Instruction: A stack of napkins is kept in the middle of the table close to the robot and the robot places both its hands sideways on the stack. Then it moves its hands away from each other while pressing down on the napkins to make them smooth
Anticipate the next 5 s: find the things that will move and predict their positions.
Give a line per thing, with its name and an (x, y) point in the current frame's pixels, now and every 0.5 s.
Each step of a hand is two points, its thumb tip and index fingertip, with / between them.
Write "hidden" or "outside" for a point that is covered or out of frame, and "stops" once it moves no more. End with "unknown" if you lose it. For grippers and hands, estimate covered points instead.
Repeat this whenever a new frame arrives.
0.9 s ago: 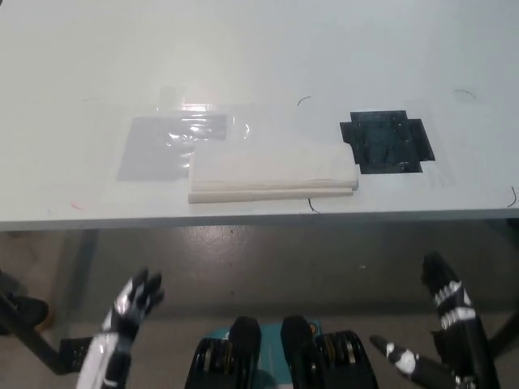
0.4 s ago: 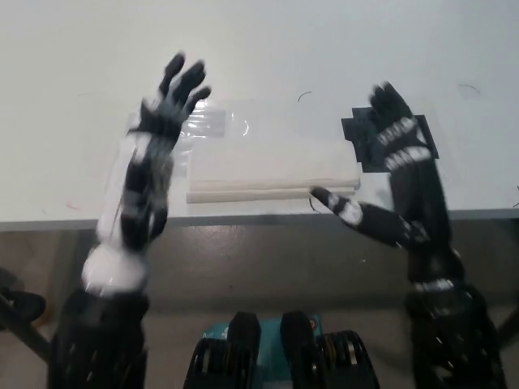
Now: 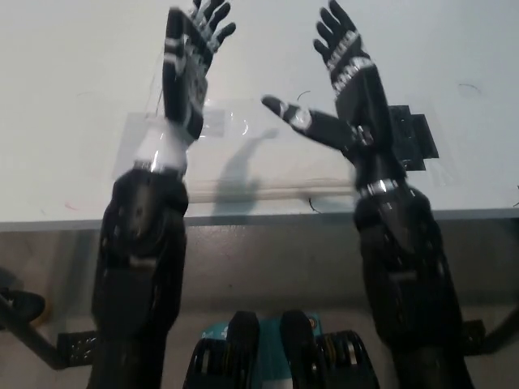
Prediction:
left robot hand: (174, 10)/(199, 0) (207, 6)/(233, 18) (224, 32)/(248, 47) (232, 80)/(254, 88) (239, 103)/(257, 106) (197, 96)/(210, 101) (159, 86)/(170, 94) (129, 42)/(144, 39) (120, 121)/(140, 100) (102, 332)/(134, 261) (114, 387)/(139, 357)
right robot hand: (264, 100)/(332, 2) (268, 69)/(323, 26) (264, 93)/(312, 70) (264, 131)/(300, 96) (252, 147)/(288, 102) (289, 140)/(331, 97) (332, 133)/(376, 92) (368, 120)/(413, 65) (396, 165)/(454, 101) (414, 312)/(475, 238) (388, 383)/(448, 302)

